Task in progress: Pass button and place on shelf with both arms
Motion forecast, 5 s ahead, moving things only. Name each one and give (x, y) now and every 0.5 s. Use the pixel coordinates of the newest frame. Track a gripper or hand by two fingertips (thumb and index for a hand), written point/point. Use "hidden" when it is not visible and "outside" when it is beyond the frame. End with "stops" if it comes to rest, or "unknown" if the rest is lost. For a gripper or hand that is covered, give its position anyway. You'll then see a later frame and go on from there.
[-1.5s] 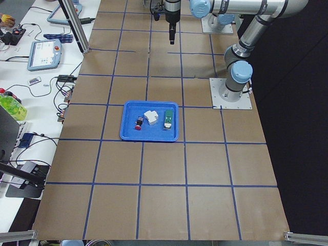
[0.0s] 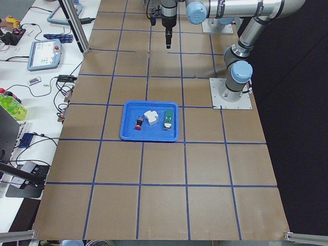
human hand: (11, 25)/(13, 23) (11, 21)/(15, 22) (11, 17)/(16, 20) (12, 14)/(16, 20) (12, 14)/(17, 19) (13, 13)/(17, 19) (13, 14)/(17, 19) (13, 15)/(16, 20) stops
robot's left gripper: (169, 49)/(169, 39) (166, 58)/(163, 48) (163, 77)/(152, 67) (159, 93)/(145, 87) (152, 108)/(138, 103) (145, 117)/(131, 114) (146, 125)/(131, 123) (147, 127)/(133, 125) (144, 127)/(137, 126) (142, 125)/(137, 124) (140, 107)/(135, 107)

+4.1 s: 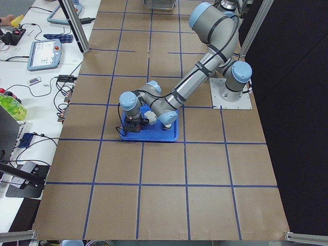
human hand: (13, 16)/(15, 22) (13, 16)/(17, 23) (13, 16)/(18, 24) (12, 15)/(17, 23) (13, 16)/(17, 23) (13, 17)/(17, 23) (13, 15)/(18, 23) (13, 12)/(18, 22) (17, 25)/(21, 19) (14, 25)/(20, 20) (13, 25)/(19, 21)
robot's left gripper: (143, 127)/(137, 126) (141, 123)/(136, 122) (140, 97)/(135, 97) (143, 59)/(138, 59) (150, 34)/(145, 34) (155, 24)/(150, 24) (157, 21)/(153, 22) (157, 17)/(152, 18) stops
robot's right gripper: outside outside outside outside outside outside outside outside outside (160, 5)/(165, 0) (154, 1)/outside

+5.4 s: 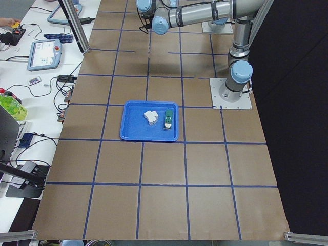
robot's left gripper: (158, 18)/(153, 19) (159, 17)/(154, 18) (159, 12)/(155, 14) (159, 12)/(155, 13) (158, 12)/(154, 13) (158, 12)/(154, 13) (161, 11)/(150, 13) (149, 24)/(140, 25) (145, 49)/(135, 46) (151, 56)/(141, 48) (155, 50)/(150, 40)
robot's right gripper: (153, 0)/(156, 2) outside/(155, 4) (154, 6)/(157, 9) (155, 7)/(158, 10) (155, 7)/(158, 9) (155, 8)/(157, 9) (155, 8)/(156, 9) (153, 3)/(154, 3) outside outside outside

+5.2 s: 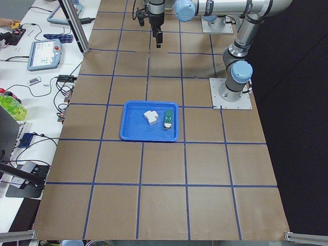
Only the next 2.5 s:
robot's left gripper: (159, 48)/(155, 38) (164, 47)/(164, 37) (165, 46)/(164, 36) stops

